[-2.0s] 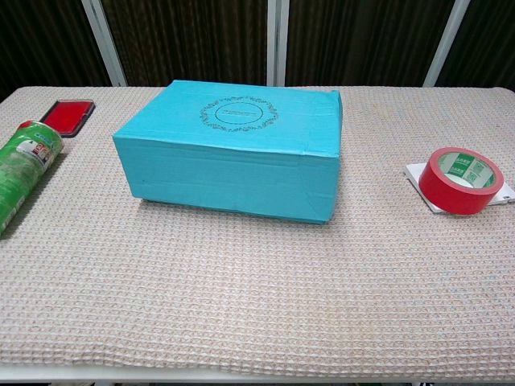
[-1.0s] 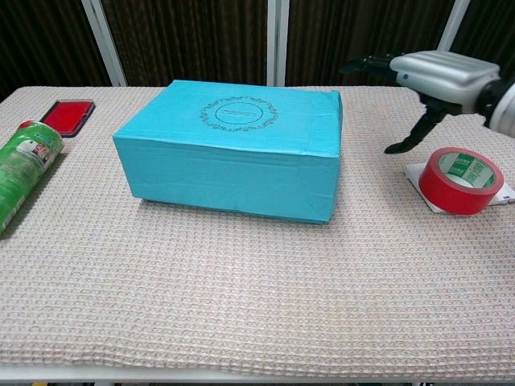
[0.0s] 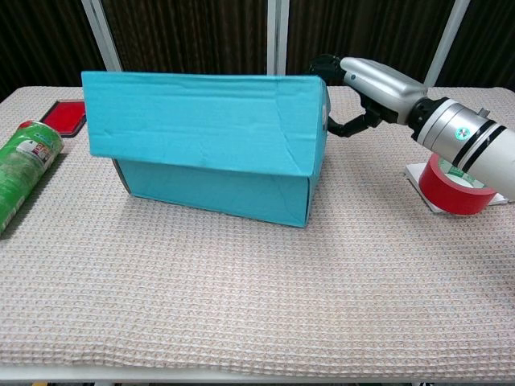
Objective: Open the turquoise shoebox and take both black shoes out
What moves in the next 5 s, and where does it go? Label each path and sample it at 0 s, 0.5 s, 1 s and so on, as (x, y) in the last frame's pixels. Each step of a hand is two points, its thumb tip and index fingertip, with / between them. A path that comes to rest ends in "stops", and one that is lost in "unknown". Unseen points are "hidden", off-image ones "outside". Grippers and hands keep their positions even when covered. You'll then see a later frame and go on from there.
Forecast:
turquoise shoebox: (212, 145) (217, 122) (223, 125) (222, 135) (222, 138) (222, 138) (222, 138) (222, 138) (220, 139) (221, 139) (230, 141)
right robot hand: (327, 121)/(311, 72) (329, 66)/(342, 68) (326, 13)/(354, 16) (309, 90)/(295, 41) (274, 147)/(230, 94) (244, 166)/(197, 129) (235, 170)/(194, 141) (229, 168)/(181, 135) (229, 170)/(175, 134) (230, 173)/(183, 137) (228, 165)/(189, 133)

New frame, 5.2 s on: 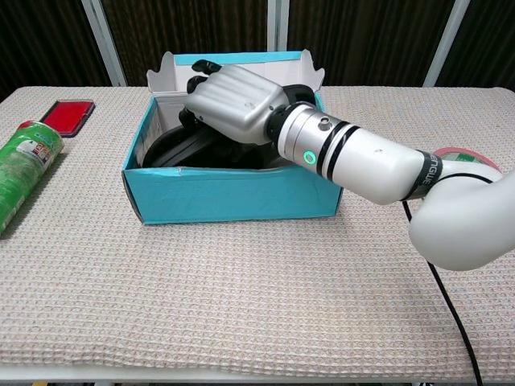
turquoise shoebox: (234, 142) (234, 142) (234, 142) (234, 142) (234, 142) (234, 142) (234, 142) (234, 142) (239, 142) (245, 143) (251, 144)
black slide shoe: (232, 134) (266, 93) (389, 48) (462, 97) (437, 126) stops
black slide shoe: (223, 142) (227, 142) (227, 142) (227, 142) (227, 142) (227, 142) (227, 142) (227, 142) (238, 143) (197, 97) (134, 33)
left robot hand: outside outside outside outside outside (78, 78)/(92, 11) (193, 122)/(230, 65) (203, 155)/(228, 107) (218, 160)/(237, 118) (182, 109)/(199, 71) (126, 38)/(141, 6)
right robot hand: (227, 162)/(191, 130) (263, 97)/(232, 70) (384, 37)/(362, 16) (469, 86)/(450, 45) (469, 103)/(431, 48) outside outside outside outside outside outside

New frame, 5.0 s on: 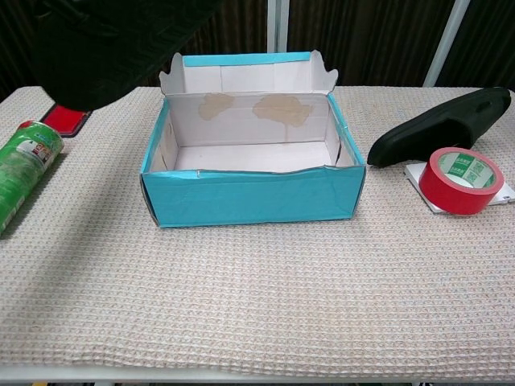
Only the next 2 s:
black slide shoe: (130, 29) (93, 96) (107, 113) (108, 117) (107, 117)
left robot hand: (122, 34)/(137, 2) (79, 100)/(93, 50) (79, 99)/(84, 50) (67, 80)/(63, 20) outside

